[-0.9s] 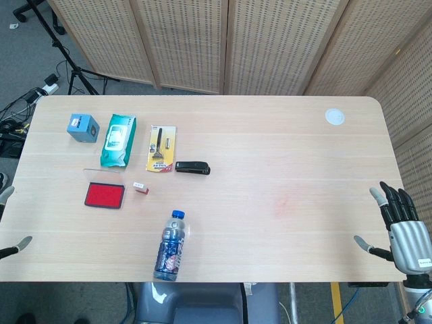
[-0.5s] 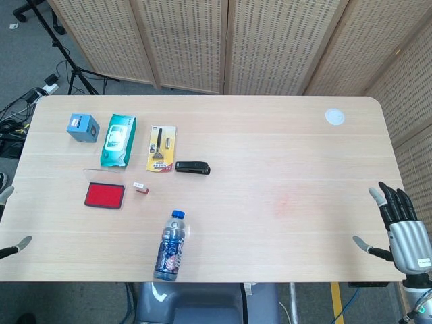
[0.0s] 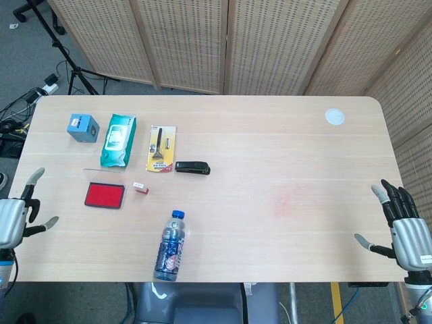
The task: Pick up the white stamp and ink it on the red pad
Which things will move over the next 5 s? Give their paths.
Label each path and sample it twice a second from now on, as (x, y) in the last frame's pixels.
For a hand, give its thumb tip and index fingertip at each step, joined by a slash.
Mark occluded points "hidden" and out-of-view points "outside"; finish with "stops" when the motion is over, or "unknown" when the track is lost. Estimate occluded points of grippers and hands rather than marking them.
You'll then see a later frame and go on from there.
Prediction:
white stamp with red base: (140, 188) (140, 188) (140, 188) (140, 188) (140, 188) (140, 188) (141, 188) (137, 183) (108, 187) (97, 192) (98, 194)
left robot hand: (57, 217)/(44, 169) (109, 202)/(112, 178) (123, 194)/(125, 177) (132, 190)/(134, 178) (137, 190)/(140, 180) (138, 188)/(139, 181) (139, 188)/(140, 182) (134, 184)/(134, 178) (105, 189)/(105, 182) (94, 193)/(95, 187) (95, 195)/(96, 189)
right robot hand: (355, 234)/(372, 186) (359, 231)/(379, 182) (363, 229)/(384, 180) (365, 227)/(387, 178) (365, 227)/(386, 178) (365, 227)/(388, 178) (366, 227)/(389, 178) (365, 227)/(388, 178) (362, 229)/(384, 179) stops

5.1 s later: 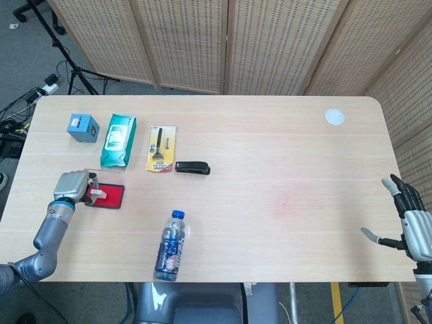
white stamp with red base: (99, 194) (97, 196) (97, 195) (97, 195) (97, 195) (100, 192) (122, 194) (127, 197) (130, 199) (128, 199) (126, 200)
left robot hand: (96, 196)/(97, 190) (94, 196)/(95, 191) (94, 196)/(95, 190) (95, 196)/(95, 190) (95, 196)/(95, 190) (98, 194)/(99, 188) (119, 195)/(121, 190) (125, 198)/(126, 193) stops

